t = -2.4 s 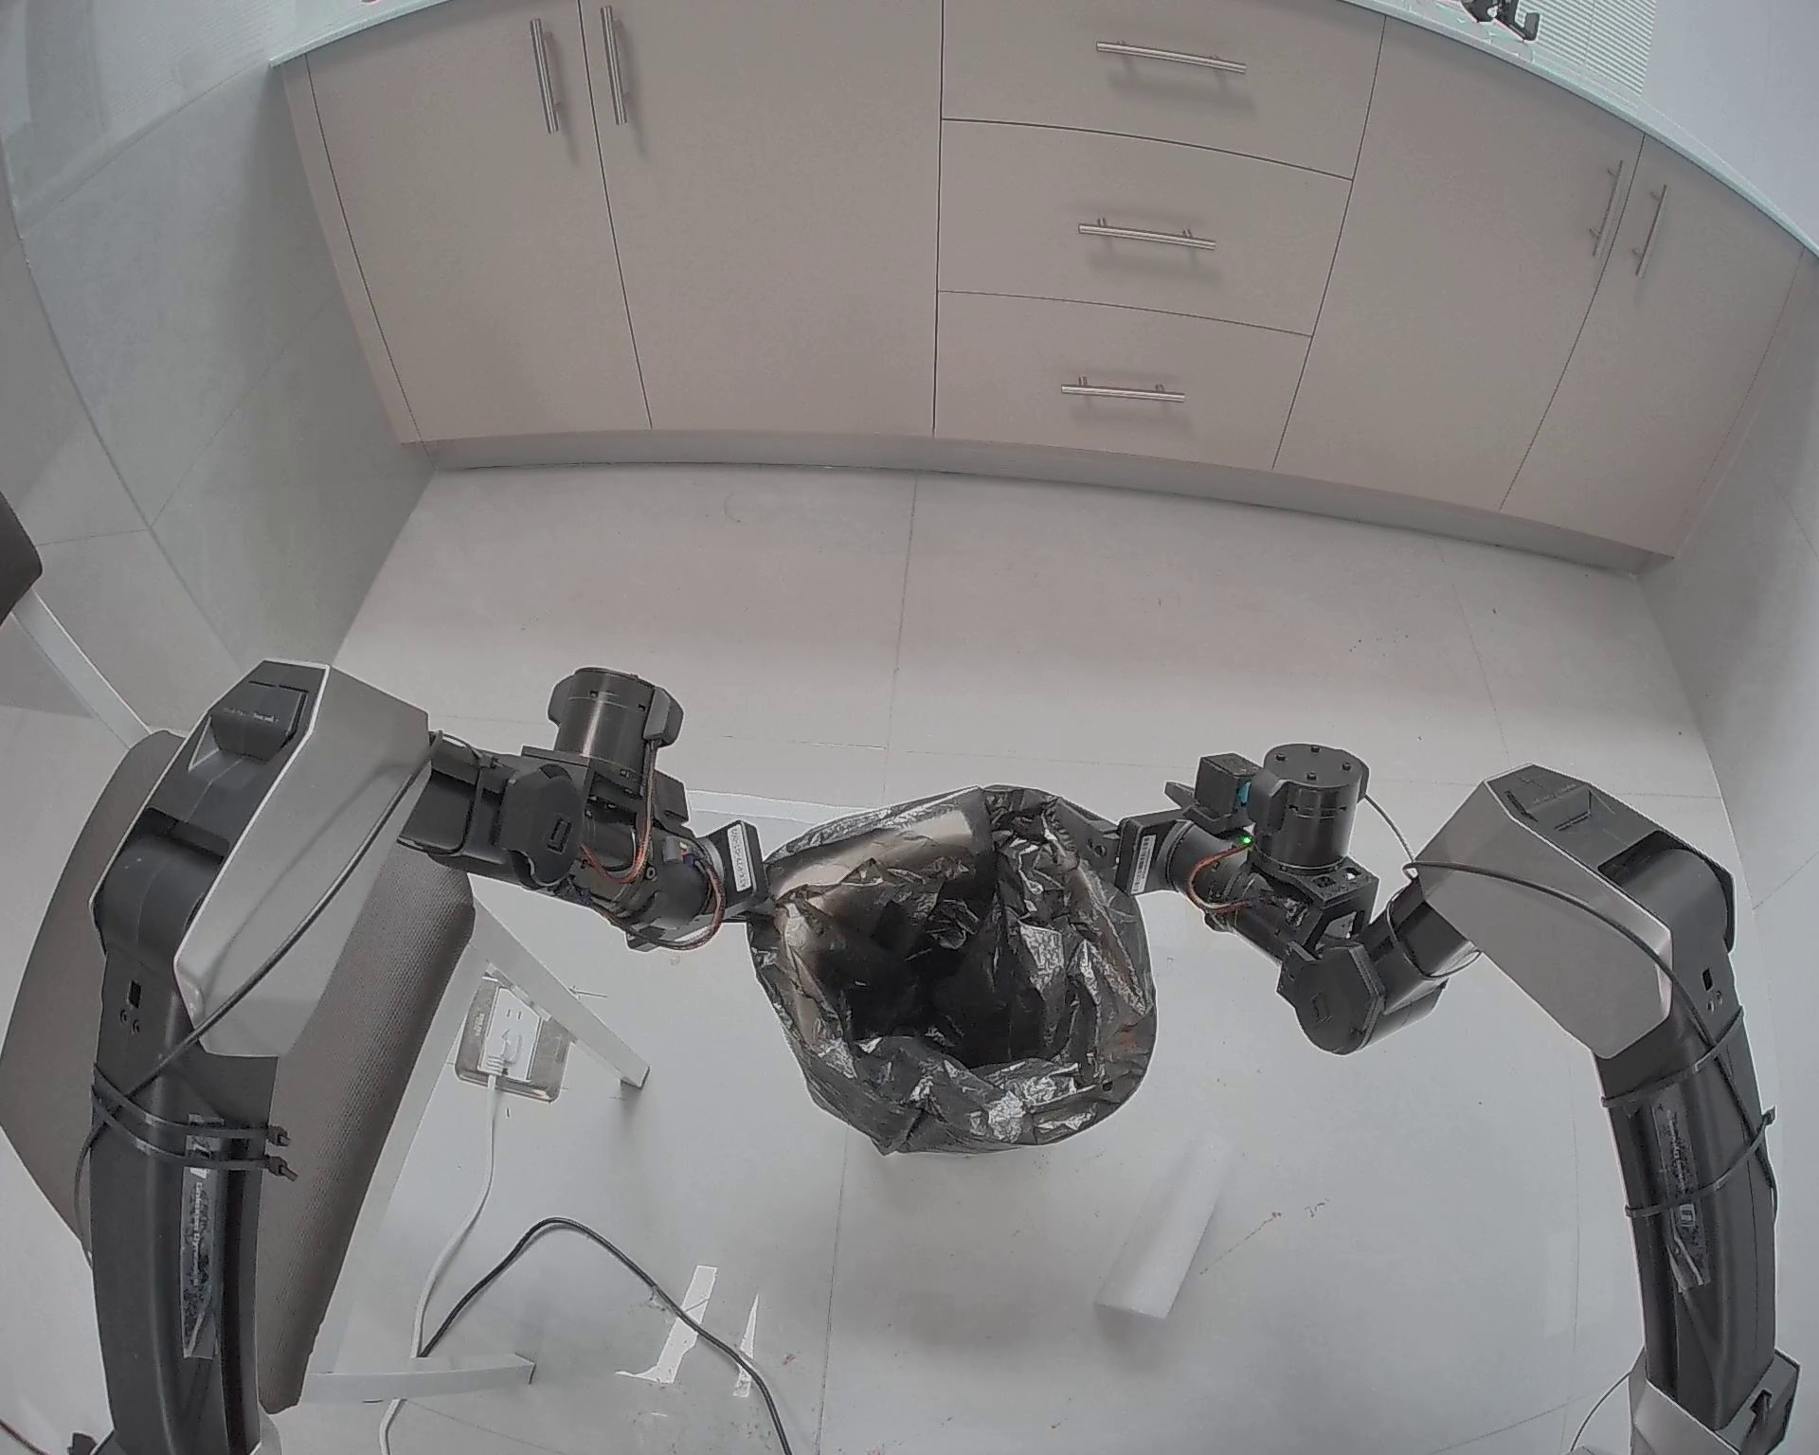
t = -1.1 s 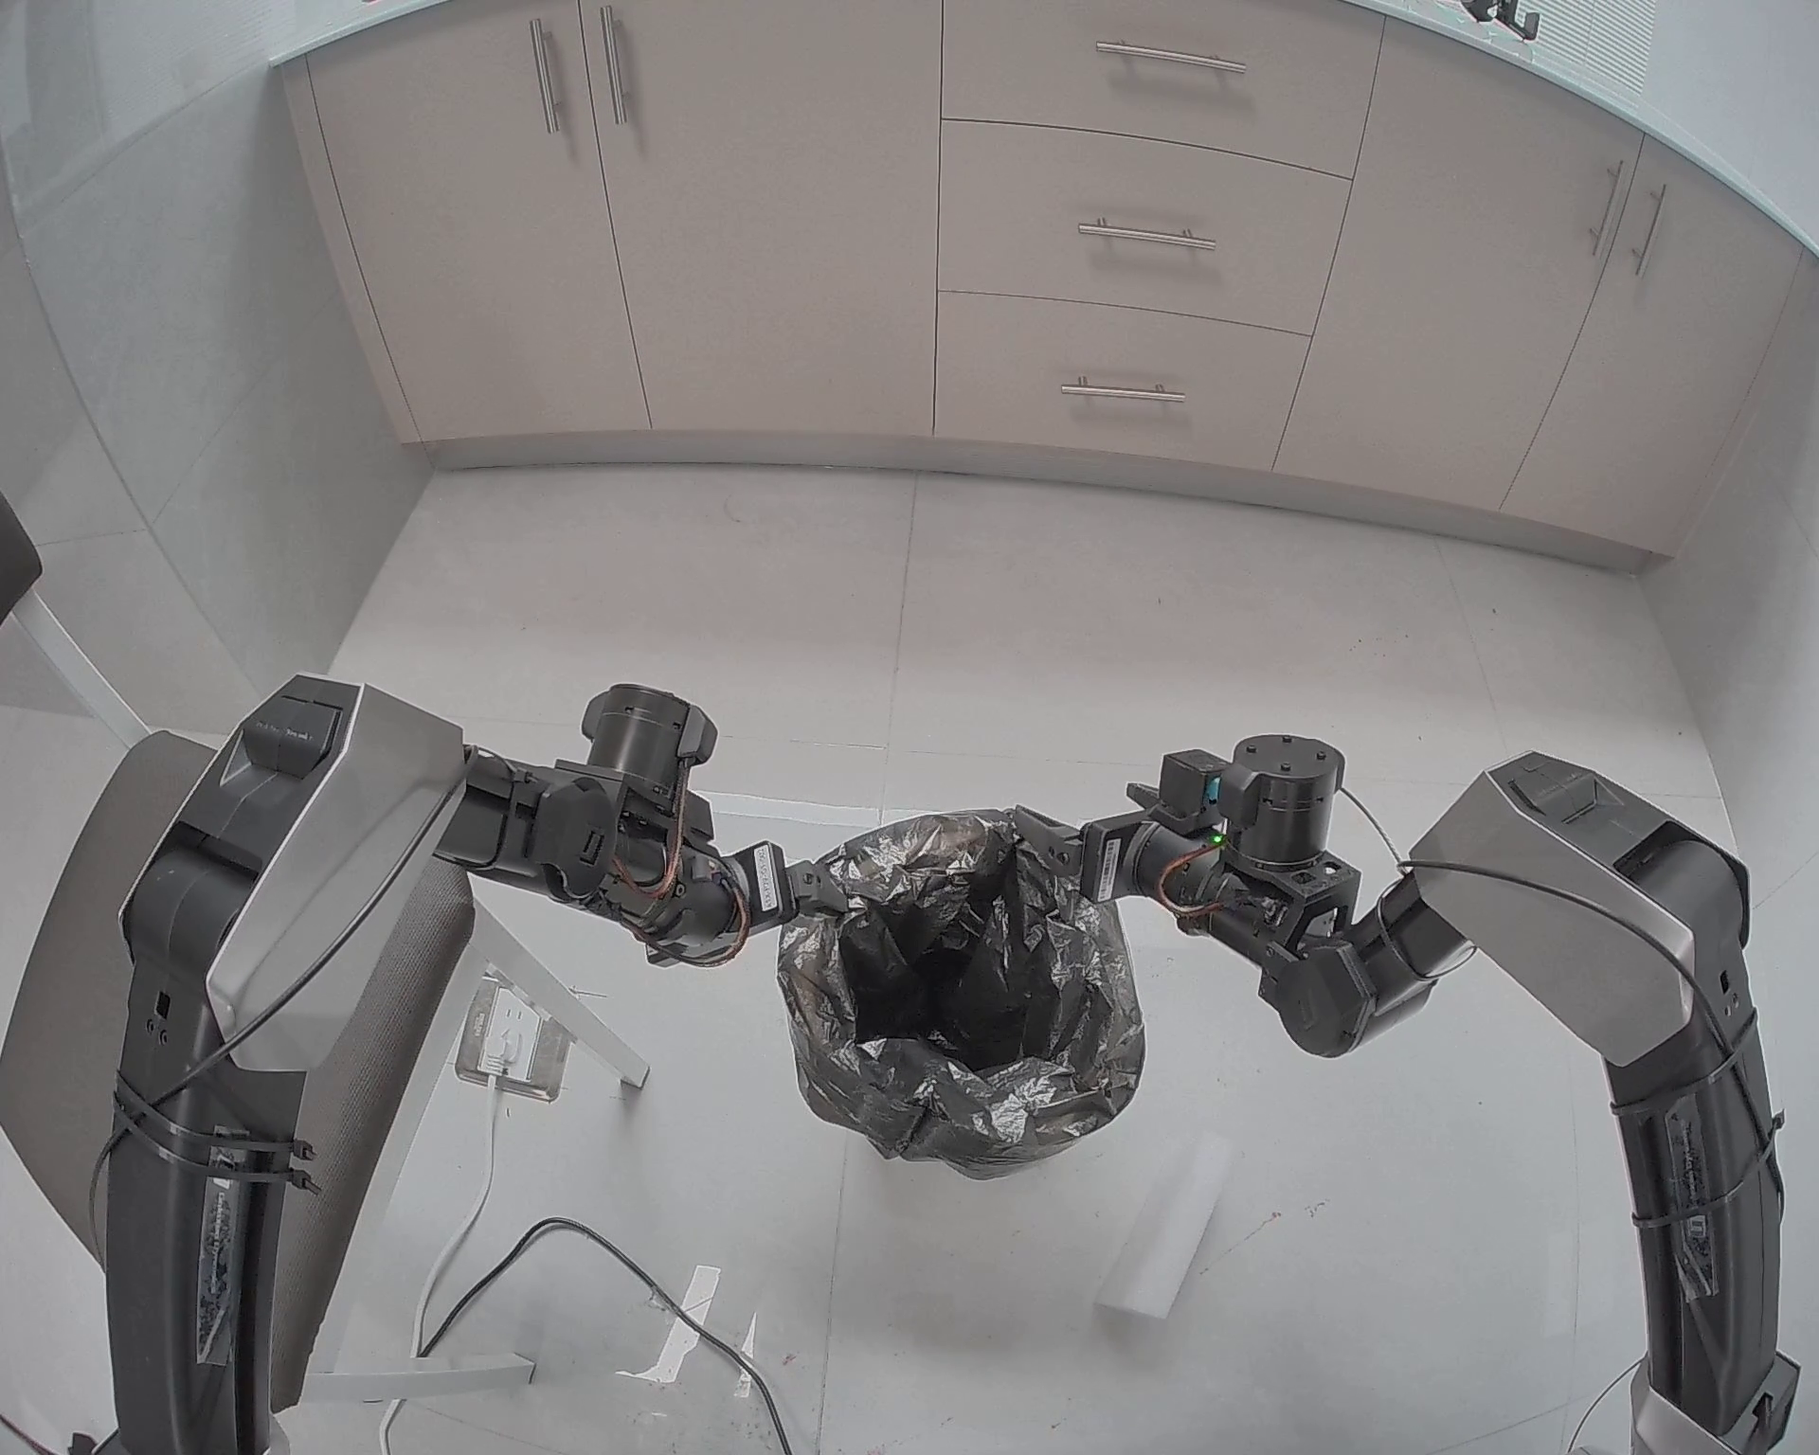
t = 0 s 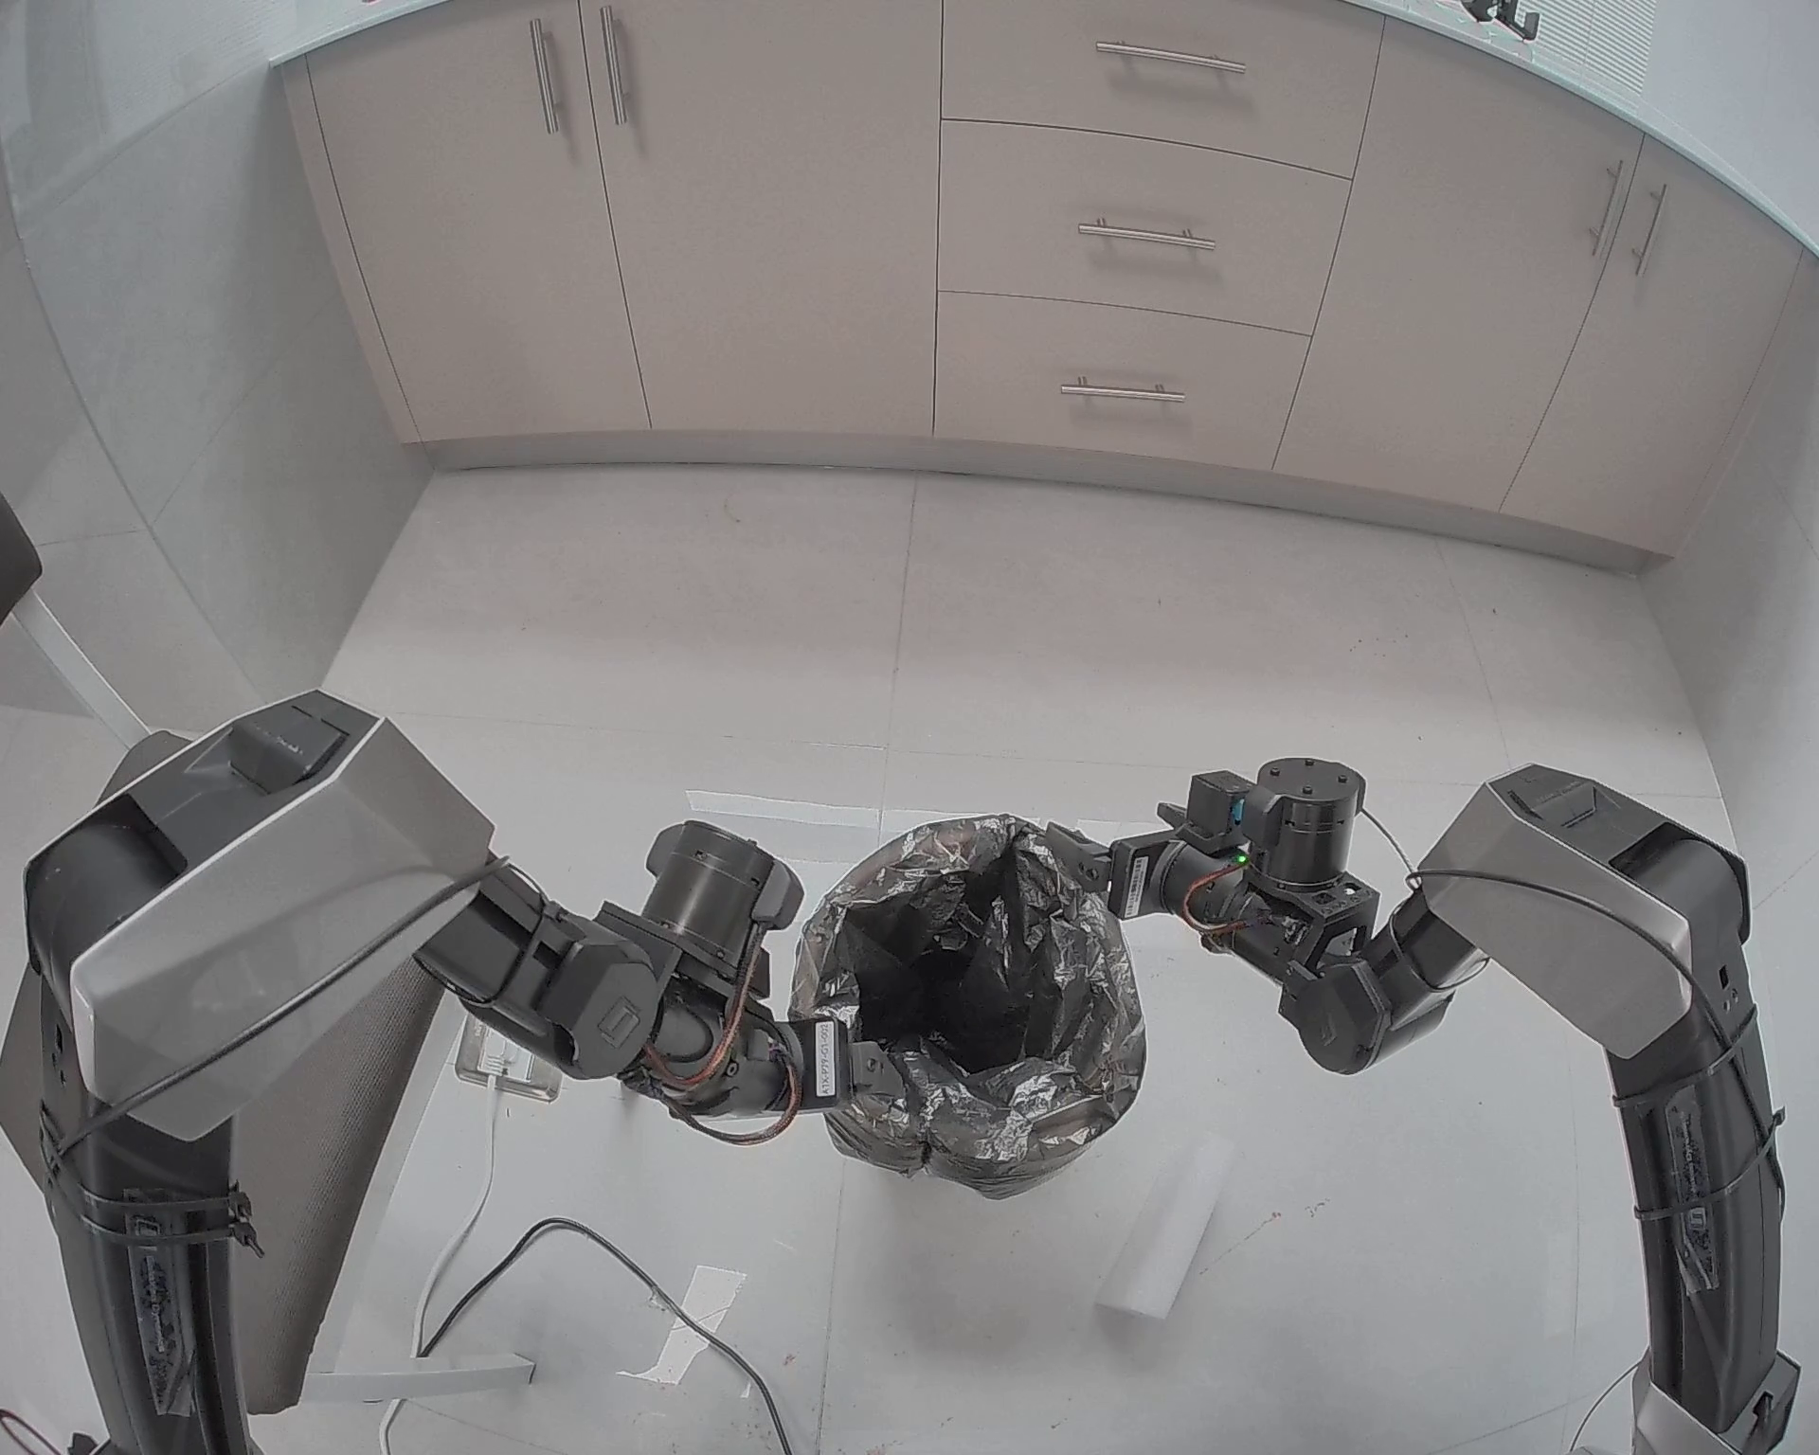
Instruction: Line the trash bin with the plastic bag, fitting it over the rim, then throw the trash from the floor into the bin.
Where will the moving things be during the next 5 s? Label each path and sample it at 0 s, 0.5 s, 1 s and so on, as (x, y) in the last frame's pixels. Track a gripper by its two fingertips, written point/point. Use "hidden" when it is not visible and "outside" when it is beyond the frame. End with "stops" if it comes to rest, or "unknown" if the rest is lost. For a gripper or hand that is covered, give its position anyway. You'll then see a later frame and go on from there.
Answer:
robot's left gripper: (754, 1108)/(889, 1095) (747, 1118)/(880, 1120) (715, 1133)/(846, 1165) (724, 1126)/(858, 1154) (755, 1102)/(896, 1124) (767, 1031)/(916, 1040) (705, 897)/(873, 892) (391, 791)/(561, 754) (198, 949)/(314, 902) (46, 1080)/(126, 1050) (10, 1242)/(101, 1243)
robot's right gripper: (1058, 830)/(1164, 812) (1062, 835)/(1167, 817) (1063, 839)/(1168, 821) (1046, 853)/(1152, 832) (1063, 863)/(1166, 844) (1056, 902)/(1158, 879) (1046, 894)/(1157, 865) (1152, 873)/(1278, 847) (1249, 917)/(1378, 883) (1226, 781)/(1348, 776) (1191, 756)/(1302, 760)

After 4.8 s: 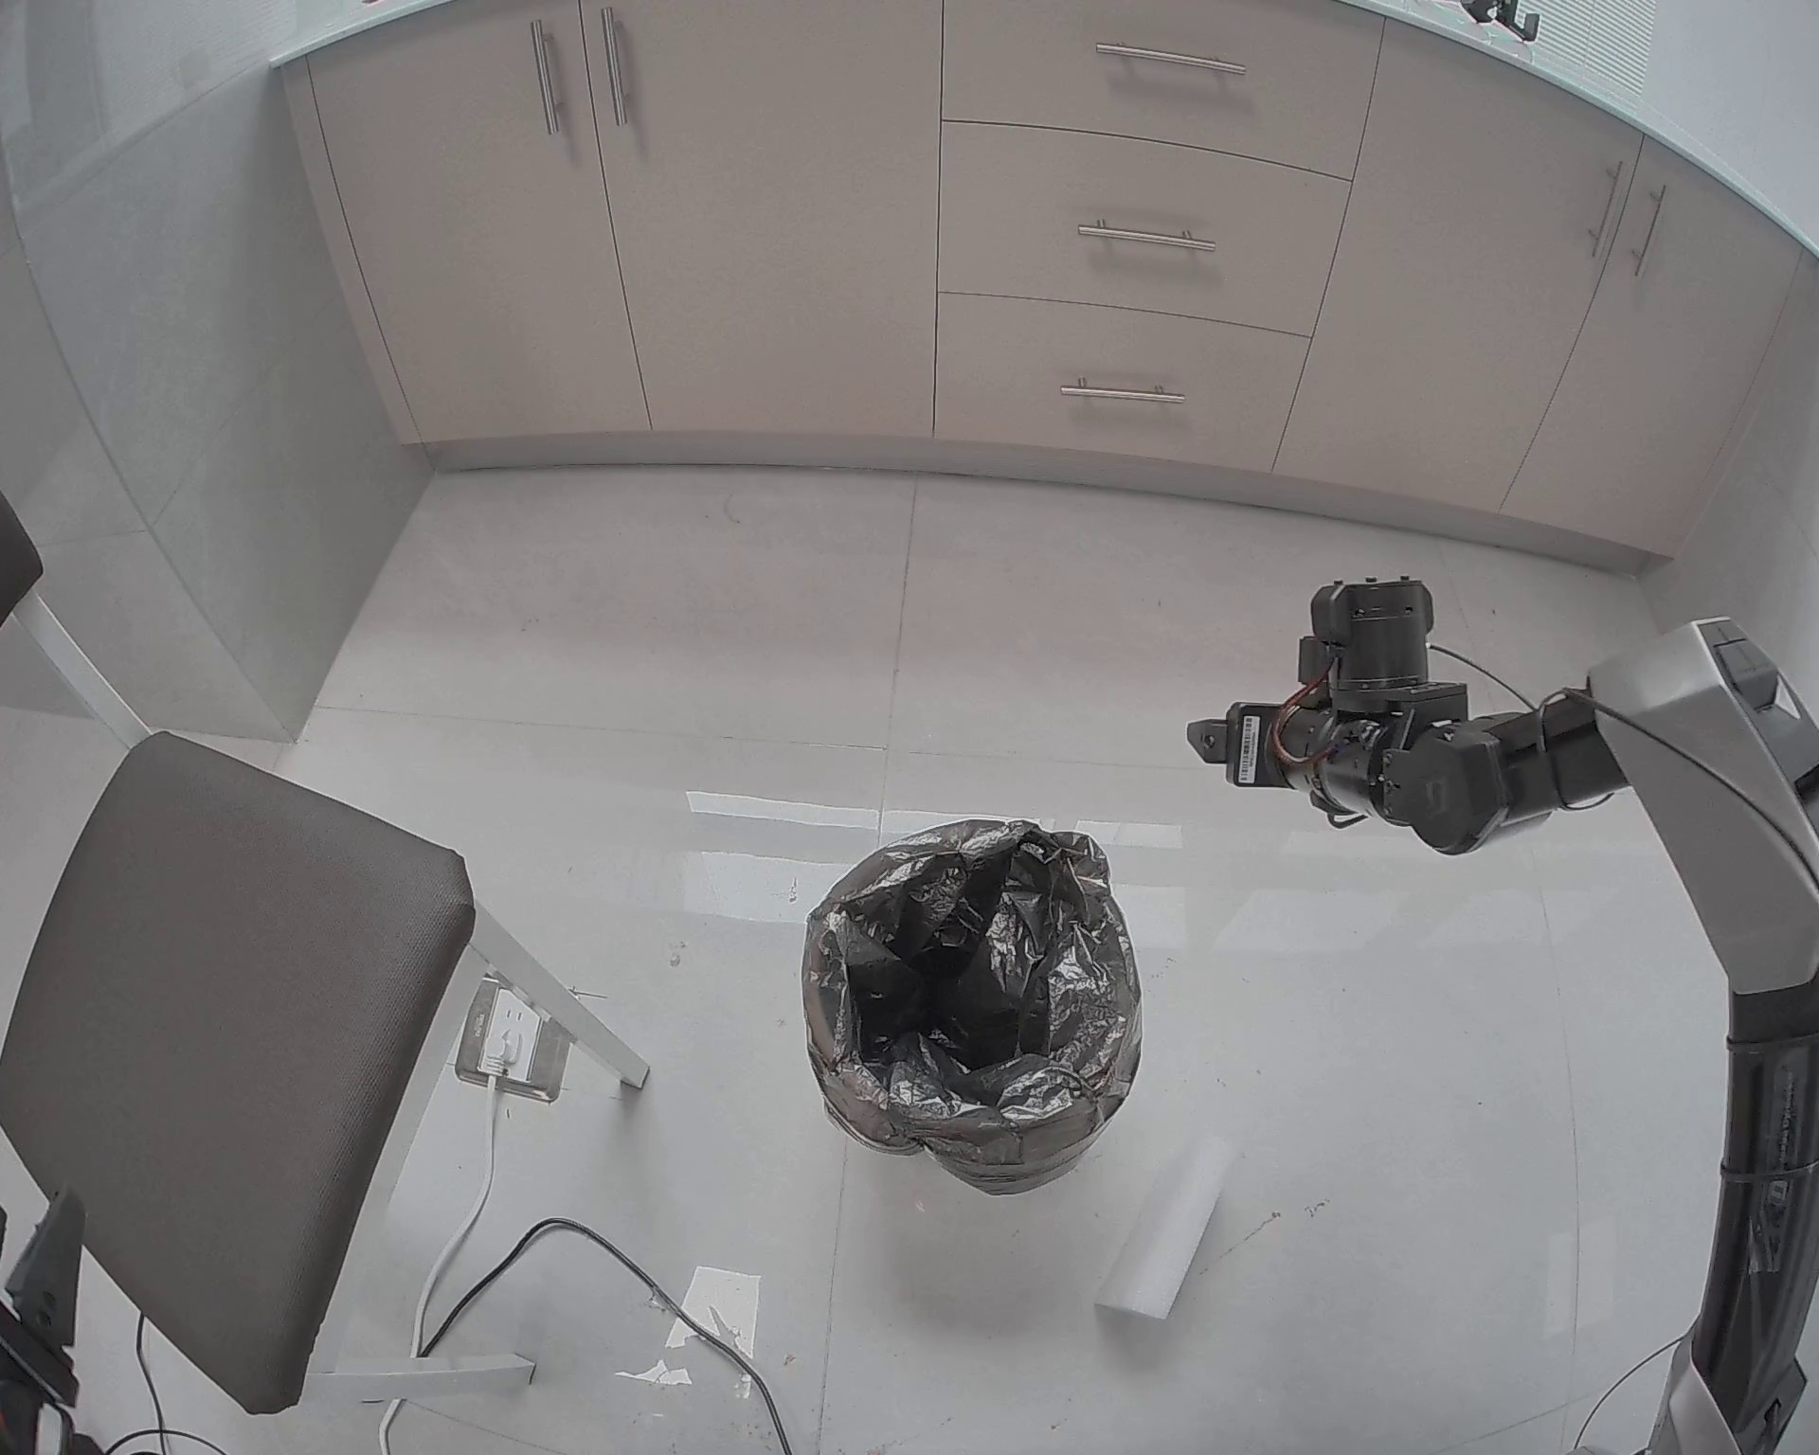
robot's left gripper: (3, 1211)/(78, 1197) (12, 1220)/(120, 1235) (24, 1230)/(129, 1243) (23, 1230)/(128, 1241) stops
robot's right gripper: (1201, 734)/(1317, 738) (1179, 782)/(1287, 785) (1153, 866)/(1255, 857) (1149, 930)/(1250, 917) (1153, 1045)/(1251, 1029) (1150, 1099)/(1246, 1082) (1149, 1170)/(1245, 1146) (1132, 1182)/(1229, 1154) (1170, 1172)/(1192, 1166) (1171, 1184)/(1206, 1173) (1172, 1143)/(1208, 1133)

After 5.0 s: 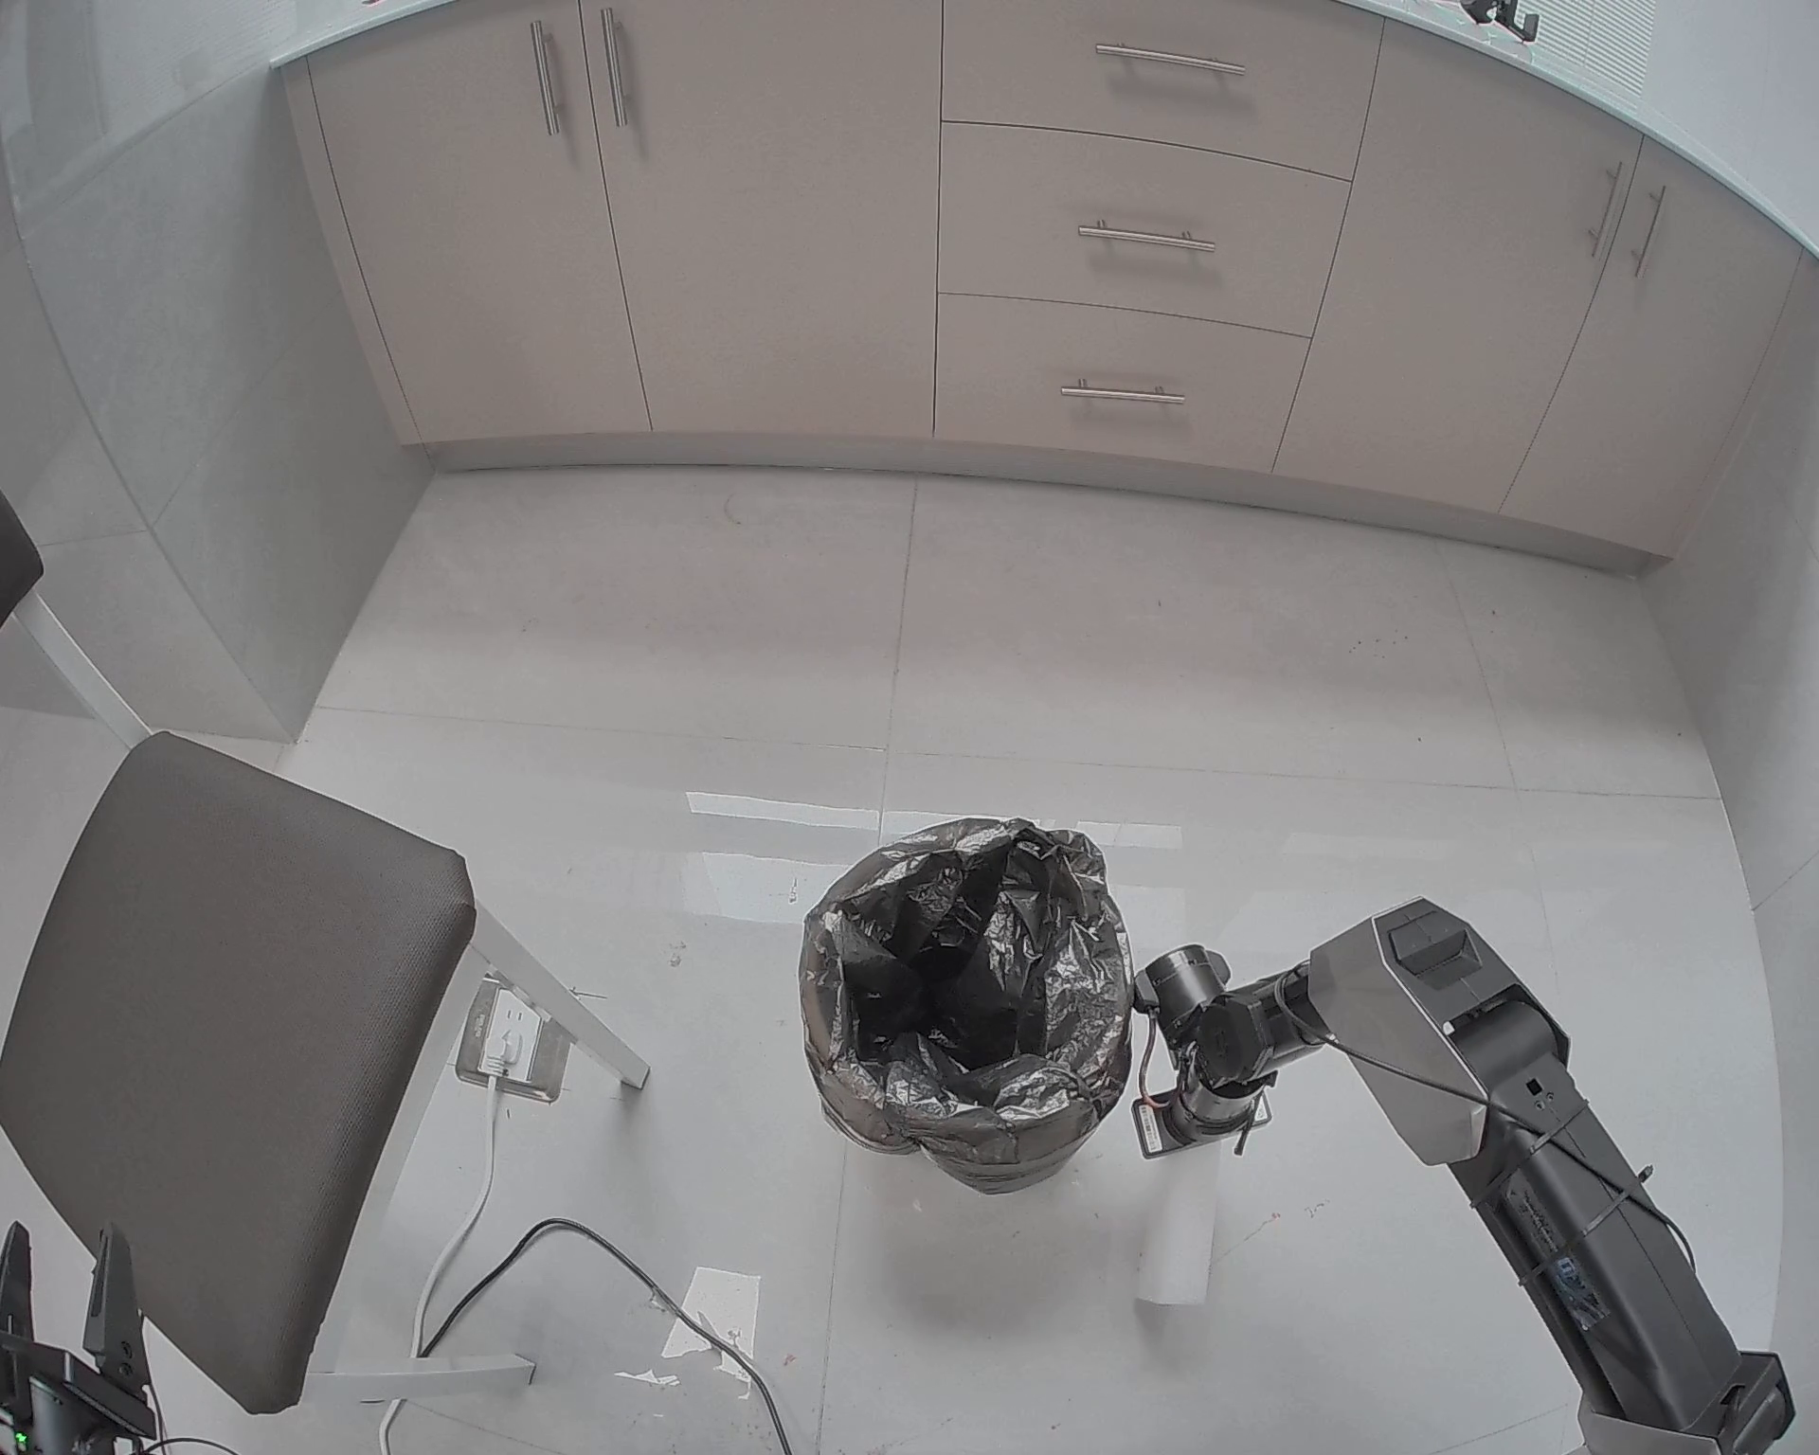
white foam block: (1179, 1213) (1214, 1111) (1256, 1023) (1225, 939) (1195, 855) (1130, 853) (1043, 966) (1024, 983) (1003, 1002) (989, 986) (989, 986)
robot's right gripper: (1172, 1143)/(1208, 1133) (1205, 1034)/(1242, 1025) (1249, 944)/(1288, 935) (1270, 823)/(1312, 815) (1211, 715)/(1259, 708) (1086, 705)/(1136, 693) (1006, 851)/(1054, 832) (992, 870)/(1039, 851) (951, 997)/(1063, 938) (958, 1007)/(1078, 946) (925, 925)/(1061, 873)

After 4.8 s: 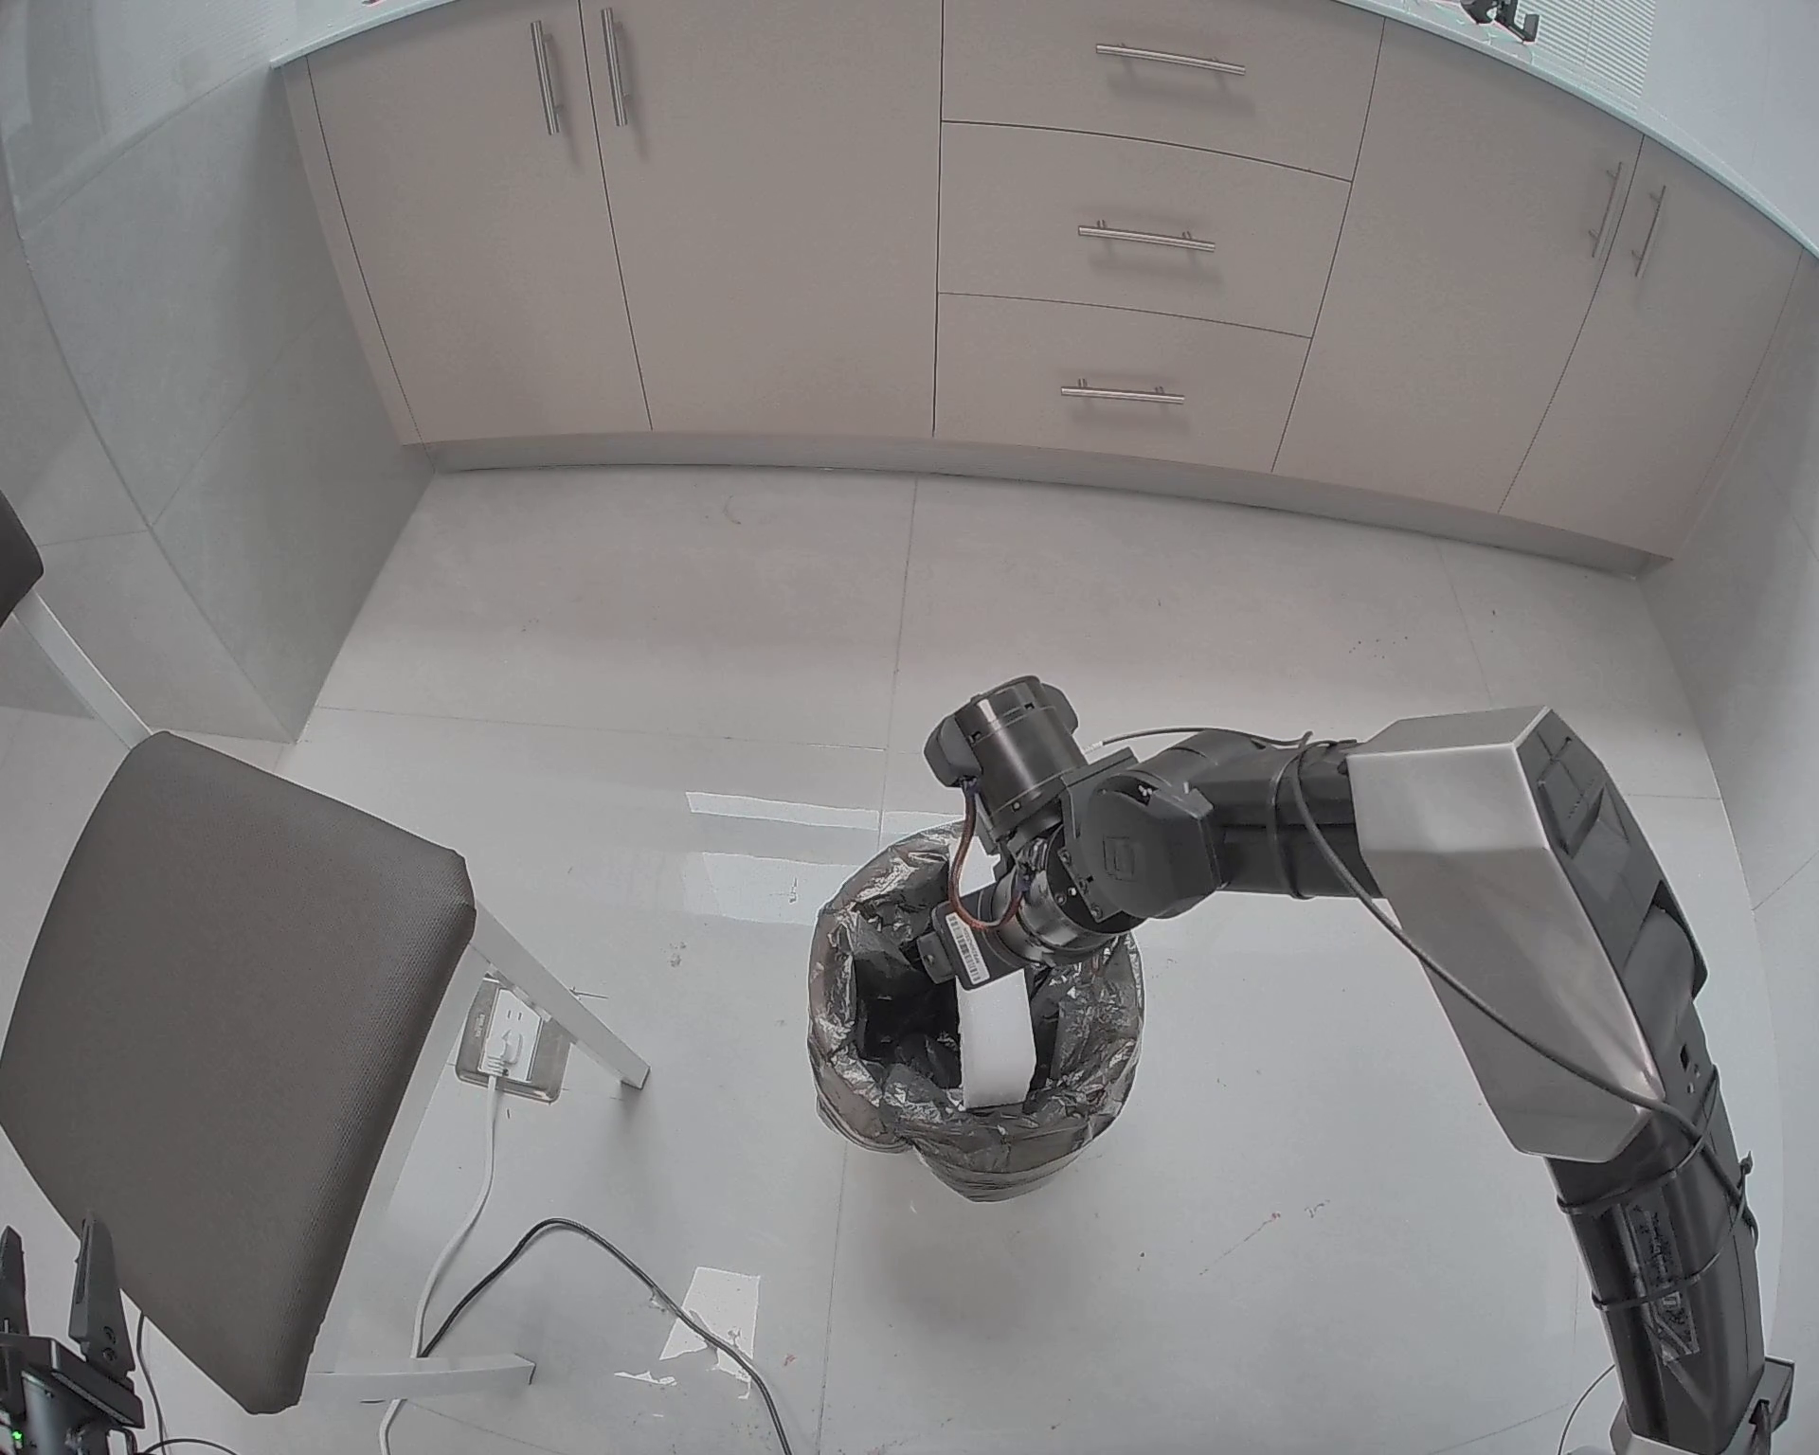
robot's left gripper: (19, 1239)/(100, 1223) (18, 1239)/(99, 1223) (19, 1240)/(100, 1223) (18, 1239)/(99, 1223) (18, 1239)/(99, 1223) (19, 1240)/(100, 1223) (18, 1240)/(100, 1223) (18, 1239)/(99, 1223) (19, 1240)/(99, 1222) (20, 1236)/(113, 1232) (39, 1223)/(164, 1264)
robot's right gripper: (942, 959)/(1071, 903) (967, 889)/(1011, 875) (981, 901)/(987, 899) (988, 941)/(994, 939) (1000, 983)/(1005, 982) (1023, 1024)/(1028, 1022) (1018, 971)/(1023, 969) (1027, 1004)/(1032, 1002) (1033, 958)/(1038, 957) (1120, 727)/(1126, 725) (1424, 519)/(1430, 518)

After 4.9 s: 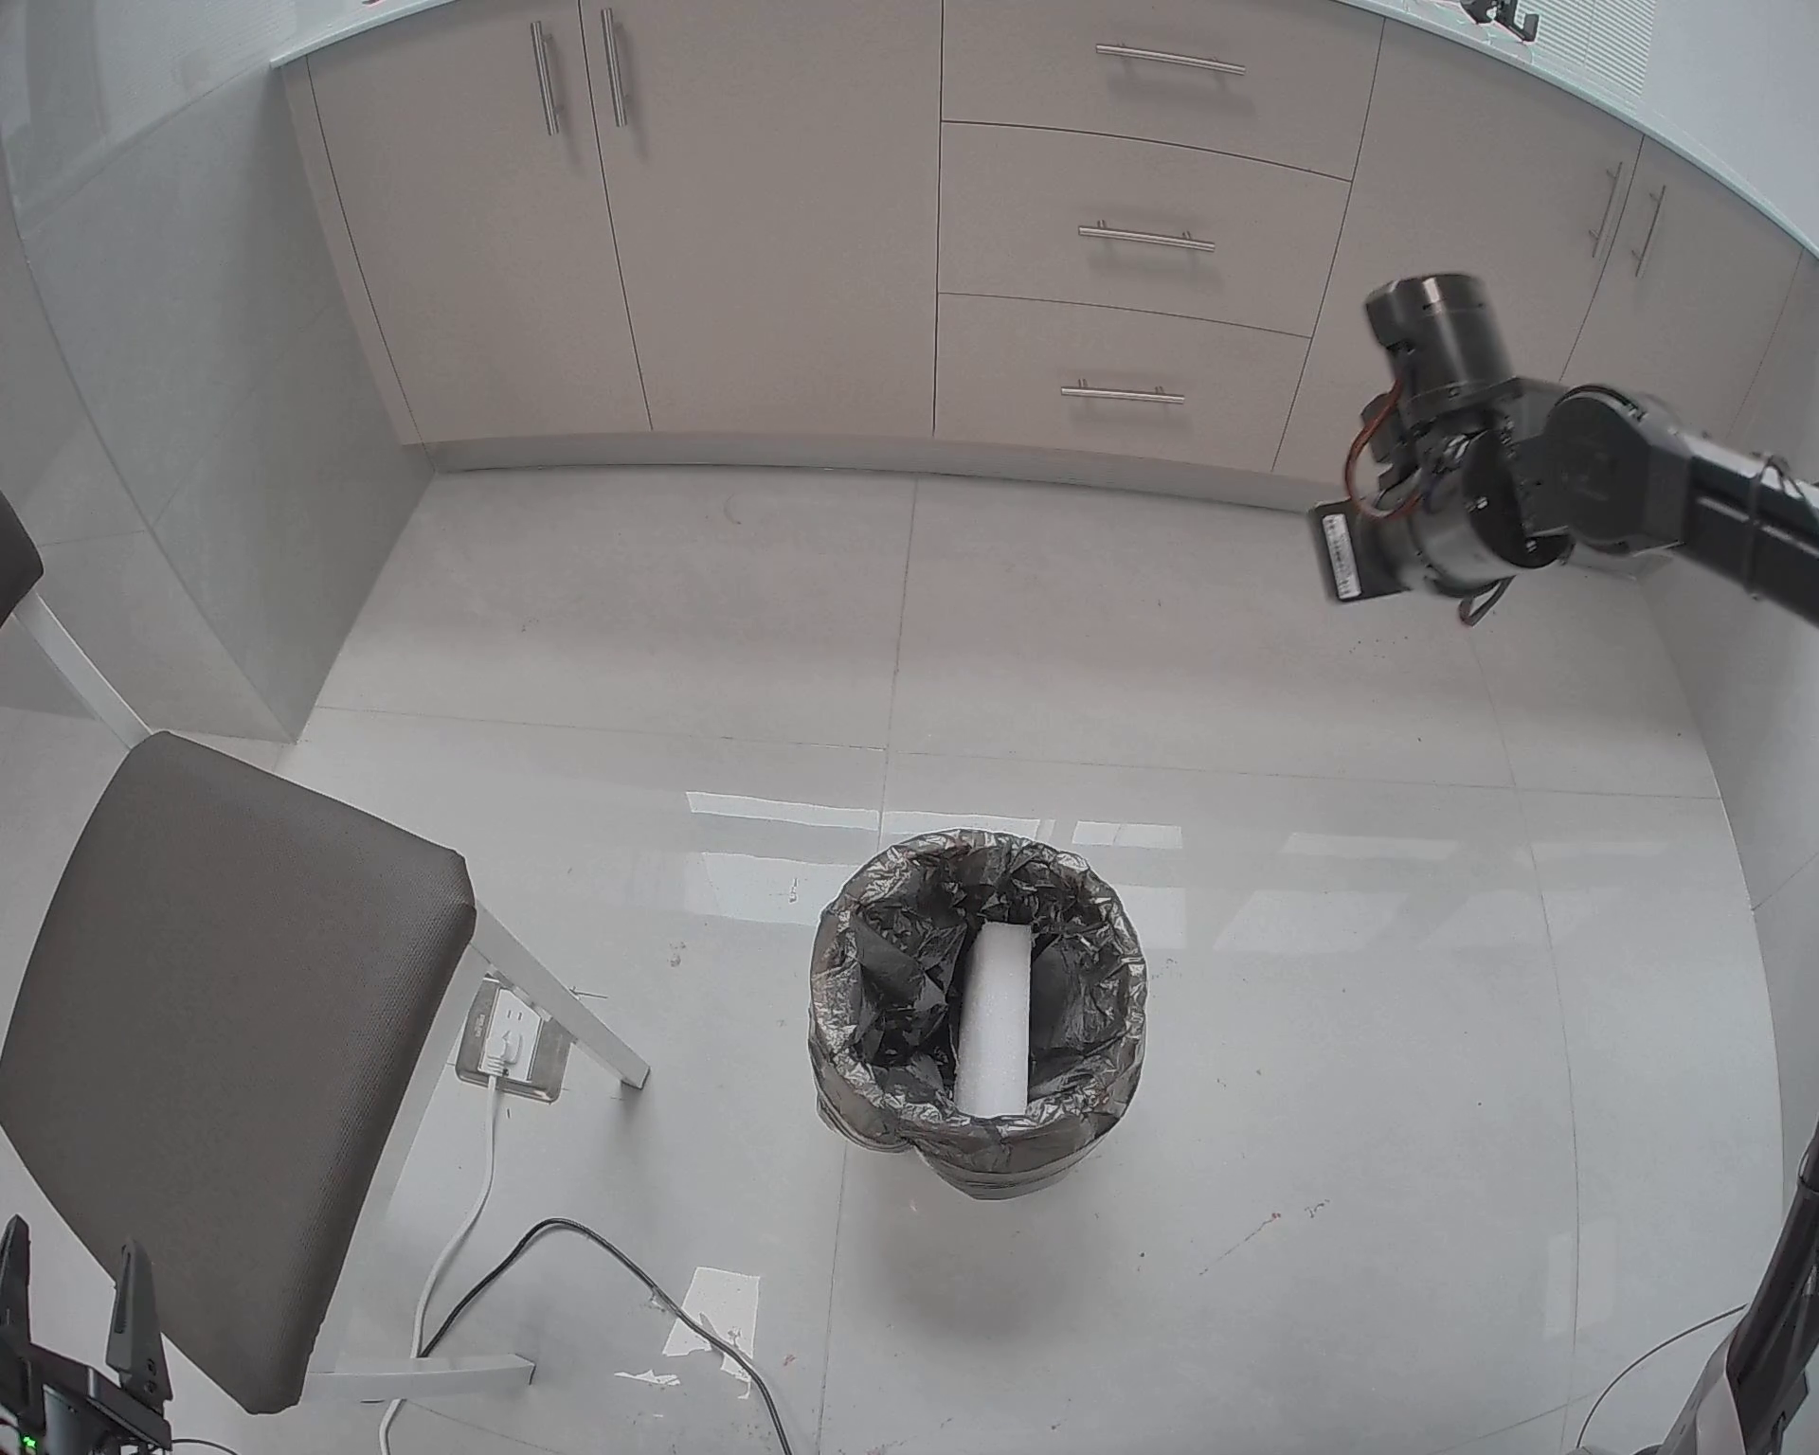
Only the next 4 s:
robot's left gripper: (27, 1229)/(137, 1247) (65, 1218)/(215, 1303) (75, 1225)/(215, 1302) (59, 1227)/(180, 1275) (76, 1228)/(205, 1295) (75, 1228)/(201, 1290) (65, 1228)/(189, 1281) (61, 1228)/(184, 1276) (51, 1228)/(168, 1265)
robot's right gripper: (1373, 555)/(1379, 554) (1616, 432)/(1621, 432) outside outside outside outside outside (1797, 1172)/(1801, 1169) (1749, 1204)/(1754, 1201)

